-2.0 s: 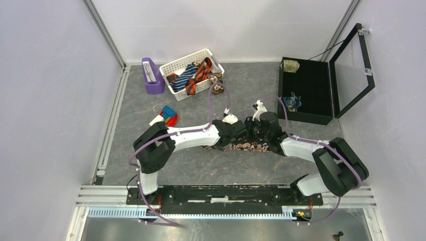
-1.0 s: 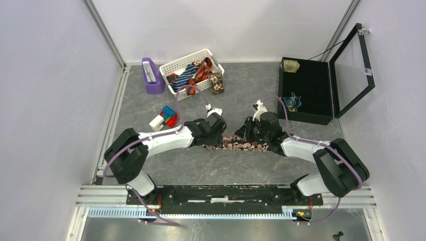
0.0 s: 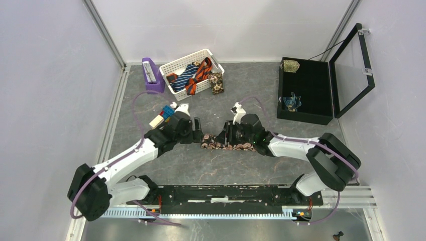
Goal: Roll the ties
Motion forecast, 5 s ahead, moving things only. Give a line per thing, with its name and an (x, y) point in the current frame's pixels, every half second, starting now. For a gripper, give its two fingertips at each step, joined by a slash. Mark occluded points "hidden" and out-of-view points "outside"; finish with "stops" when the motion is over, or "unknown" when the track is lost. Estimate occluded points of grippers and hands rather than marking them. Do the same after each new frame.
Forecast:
dark floral tie: (229, 143) (227, 143) (226, 142) (226, 142) (226, 142) (227, 142) (228, 142) (233, 142) (238, 142) stops
robot's left gripper: (188, 136)/(203, 136) (192, 142)/(204, 141) (194, 141)/(204, 139) (198, 143)/(207, 141) (203, 142)/(210, 141) (208, 142)/(211, 141) (208, 141)/(213, 139) (208, 140)/(213, 139) (205, 137)/(213, 136) stops

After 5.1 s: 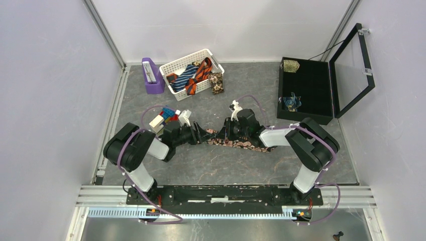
dark floral tie: (239, 142) (239, 142) (235, 141) (234, 141) (234, 141) (234, 140) (236, 140) (236, 140) (235, 140) (233, 140) (228, 140)
robot's left gripper: (207, 136)/(213, 136) (210, 136)/(213, 136) (206, 137)/(210, 137) (198, 138)/(203, 138) (197, 137)/(201, 138) (196, 136)/(200, 138) (199, 136)/(203, 139) (201, 137)/(210, 142) (205, 138)/(216, 143) (206, 135)/(220, 140) (190, 134)/(205, 135)
robot's right gripper: (217, 136)/(218, 136) (216, 136)/(218, 136) (216, 136)/(220, 136) (218, 132)/(222, 132) (229, 130)/(234, 131) (237, 128)/(241, 128) (241, 126)/(246, 127) (241, 126)/(246, 126) (241, 126)/(246, 126) (239, 127)/(244, 127) (221, 134)/(227, 134)

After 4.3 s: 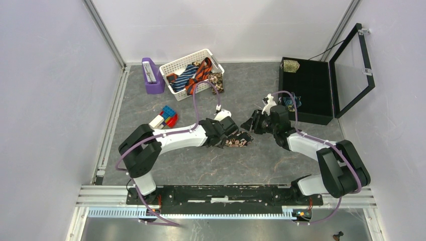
dark floral tie: (234, 140) (229, 140) (225, 140) stops
robot's left gripper: (206, 137)/(218, 141) (199, 132)/(213, 135) (187, 139)/(202, 139) (191, 138)/(202, 136) (192, 140)/(203, 139) (194, 140)/(204, 138) (194, 139)/(204, 138) (199, 138)/(207, 137) stops
robot's right gripper: (241, 126)/(246, 126) (229, 131)/(233, 131) (214, 137)/(219, 136) (210, 139)/(215, 138) (208, 138)/(215, 138) (208, 137)/(213, 137) (208, 138)/(212, 137) (209, 137)/(212, 137) stops

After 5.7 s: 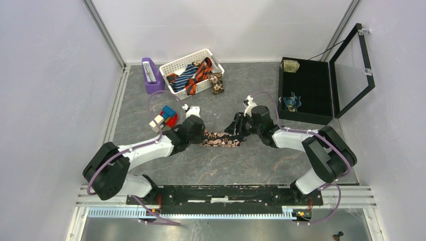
dark floral tie: (222, 139) hidden hidden hidden hidden hidden (215, 140) stops
robot's left gripper: (197, 135)/(202, 135) (191, 134)/(196, 135) (193, 133)/(197, 135) (198, 134)/(202, 137) (200, 135)/(211, 142) (207, 136)/(221, 142) (191, 132)/(209, 134) (184, 138)/(197, 136) (187, 137)/(196, 134) (191, 141)/(200, 138) (194, 141)/(201, 138)
robot's right gripper: (225, 131)/(231, 131) (229, 132)/(235, 132) (235, 129)/(240, 130) (244, 125)/(250, 126) (245, 125)/(251, 126) (245, 126)/(251, 127) (237, 126)/(243, 126) (216, 134)/(222, 133) (206, 137)/(214, 136) (207, 139)/(213, 138) (209, 140)/(216, 138)

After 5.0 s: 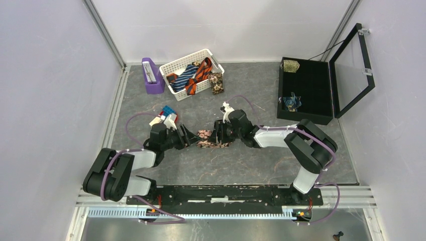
dark floral tie: (214, 139) (214, 139) (214, 139) (214, 139) (214, 139) (214, 139) (214, 139) (212, 139) (207, 139) (202, 141) (197, 142)
robot's left gripper: (194, 141)/(201, 138) (194, 140)/(201, 138) (193, 139)/(201, 137) (195, 140)/(202, 137) (200, 140)/(204, 137) (203, 139)/(205, 137) (204, 139)/(206, 137) (199, 136)/(204, 135) (193, 135)/(198, 135) stops
robot's right gripper: (209, 140)/(215, 139) (206, 135)/(215, 134) (208, 136)/(212, 136) (209, 137)/(213, 137) (210, 137)/(213, 137) (210, 137)/(213, 137) (211, 137)/(215, 137) (217, 135)/(223, 135) (231, 130)/(237, 130) (237, 129)/(243, 129) (243, 127)/(249, 127)

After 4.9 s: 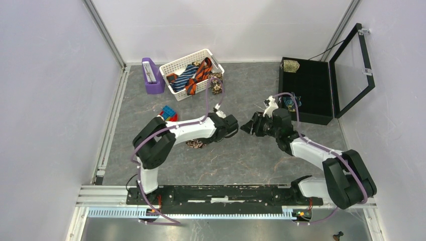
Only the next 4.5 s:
robot's left gripper: (191, 133)/(196, 136) (196, 136)/(201, 141) (199, 137)/(207, 145) (204, 134)/(215, 141) (191, 135)/(198, 136) (197, 137)/(201, 137) (196, 142)/(200, 142) (196, 143)/(199, 144) (193, 148)/(196, 149) (189, 143)/(199, 144)
robot's right gripper: (241, 127)/(247, 128) (246, 125)/(252, 126) (247, 126)/(253, 126) (246, 126)/(255, 127) (226, 138)/(236, 139) (212, 140)/(221, 143) (208, 140)/(218, 143) (201, 140)/(210, 143) (195, 141)/(204, 143) (194, 139)/(203, 141)

